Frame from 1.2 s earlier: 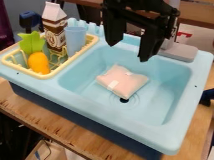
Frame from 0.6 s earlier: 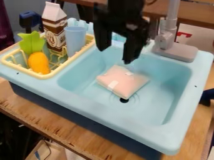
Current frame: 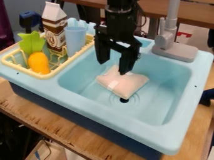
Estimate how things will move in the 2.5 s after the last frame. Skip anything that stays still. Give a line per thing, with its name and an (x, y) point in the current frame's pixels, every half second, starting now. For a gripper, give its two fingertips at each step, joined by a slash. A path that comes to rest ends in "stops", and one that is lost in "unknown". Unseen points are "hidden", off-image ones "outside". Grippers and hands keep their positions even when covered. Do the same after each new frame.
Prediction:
folded pink cloth: (122, 81) (122, 81) (124, 82) (130, 84) (150, 90) (157, 97)
black robot gripper: (102, 63)/(123, 74) (101, 74)/(120, 84) (106, 78)/(125, 87) (115, 83)/(134, 89) (137, 90)/(158, 94) (144, 98)/(168, 102)

